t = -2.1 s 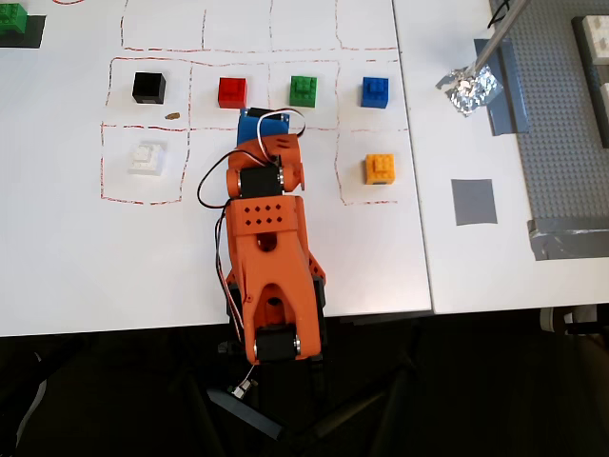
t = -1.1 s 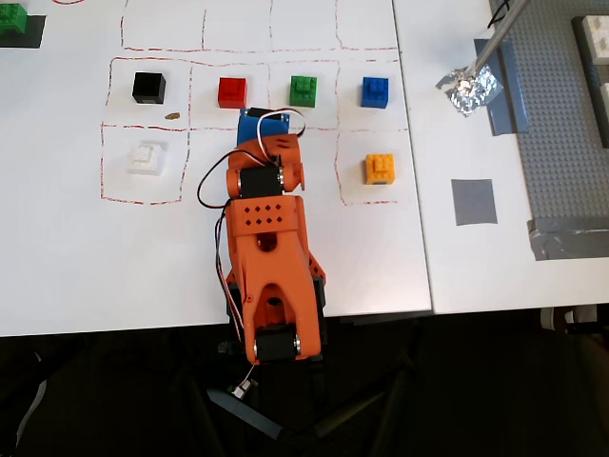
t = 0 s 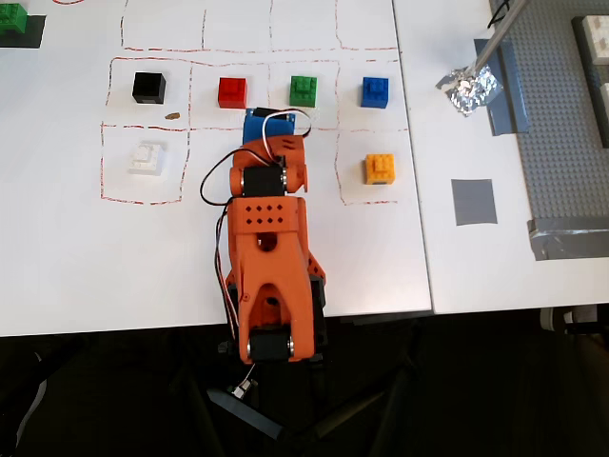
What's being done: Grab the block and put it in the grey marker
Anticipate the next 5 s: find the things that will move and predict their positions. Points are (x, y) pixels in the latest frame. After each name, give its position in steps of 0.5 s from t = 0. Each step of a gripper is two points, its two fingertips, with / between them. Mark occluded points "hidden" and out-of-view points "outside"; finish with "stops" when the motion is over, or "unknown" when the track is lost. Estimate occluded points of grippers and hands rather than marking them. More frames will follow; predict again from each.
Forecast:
orange block: (380, 169) (380, 169) (380, 169) (380, 169) (380, 169) (380, 169) (380, 169) (380, 169) (384, 163) (390, 154) (421, 139)
gripper: (271, 126)/(271, 126) (288, 124)/(288, 123) (307, 118)/(307, 118) (340, 146)/(340, 146) (359, 160)/(360, 160) (353, 172)/(407, 166) (347, 164)/(405, 163) (351, 167)/(404, 168) (363, 172)/(389, 175) (371, 162)/(393, 162) (405, 152)/(420, 138)

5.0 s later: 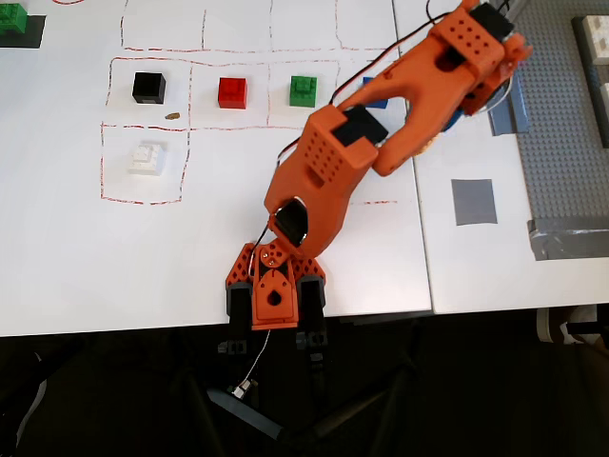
orange block: (421, 139) hidden hidden hidden hidden hidden hidden (478, 205) stops
gripper: (405, 152)/(420, 138) (458, 193)/(462, 168) (470, 211)/(472, 187) (482, 222)/(482, 197) (472, 229)/(471, 188) (463, 226)/(462, 172) (450, 168)/(451, 140) (333, 121)/(333, 121) (275, 120)/(275, 120) (268, 136)/(268, 136) (268, 129)/(268, 129)

